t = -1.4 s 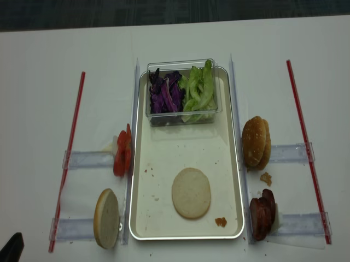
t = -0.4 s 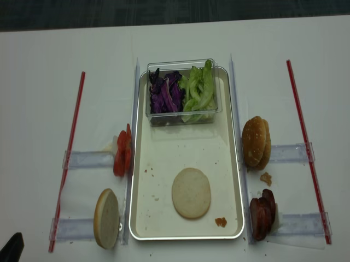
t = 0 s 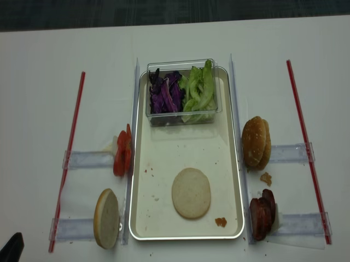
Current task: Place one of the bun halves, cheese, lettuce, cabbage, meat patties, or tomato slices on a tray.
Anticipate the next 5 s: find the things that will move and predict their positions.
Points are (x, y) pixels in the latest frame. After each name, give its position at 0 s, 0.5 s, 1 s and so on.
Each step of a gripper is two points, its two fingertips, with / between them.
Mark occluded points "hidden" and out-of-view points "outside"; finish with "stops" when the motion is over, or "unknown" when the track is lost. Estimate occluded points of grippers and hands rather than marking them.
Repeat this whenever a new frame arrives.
robot's left gripper: outside outside outside outside outside outside/(0, 198) outside/(10, 169) outside/(18, 167) outside/(24, 161) (18, 158)/(44, 159) (72, 142)/(95, 144)

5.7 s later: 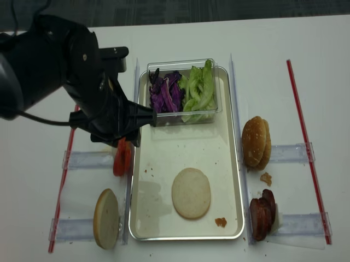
red tomato slice: (128, 149) (128, 149) (128, 149) (128, 149) (128, 149) (129, 149) (128, 148) (127, 147) (126, 145) (123, 139) (121, 148)
robot's left gripper: (116, 142)/(137, 142) (121, 137)/(141, 137) (120, 143)/(139, 144) (123, 145)/(142, 145) (122, 148)/(141, 149) (124, 148)/(131, 148) (125, 148)/(126, 148) (125, 144)/(125, 144) (120, 141)/(120, 141) (118, 133)/(118, 133) (116, 139)/(116, 139)

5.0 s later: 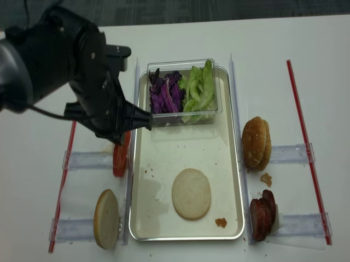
red tomato slice: (121, 148) (122, 164) (152, 163) (175, 162) (182, 173) (189, 179) (195, 177) (197, 183) (198, 190) (197, 192) (195, 192)
robot's left gripper: (116, 139)/(116, 139) (116, 158)/(116, 158) (159, 157)/(159, 157) (187, 160)/(187, 160) (197, 173)/(197, 173) (203, 181)/(203, 181) (215, 176)/(215, 176) (214, 186)/(214, 186) (212, 191)/(212, 191) (209, 192)/(215, 191) (199, 189)/(219, 185)

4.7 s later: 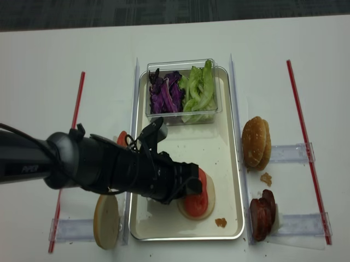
robot's left gripper: (205, 193)/(218, 190) (195, 187)/(216, 184) (185, 176)/(205, 174) (169, 163)/(191, 164) (130, 153)/(153, 156) (85, 145)/(109, 147) (47, 140)/(73, 142) (30, 127)/(58, 129) (8, 141)/(40, 143) outside/(24, 169) outside/(16, 207)

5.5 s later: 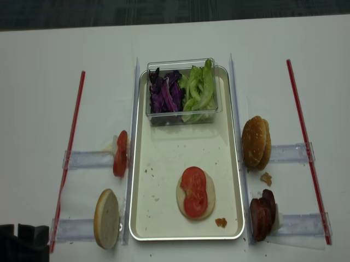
robot's left gripper: outside/(12, 232) outside/(0, 238) outside outside outside outside outside outside outside outside outside

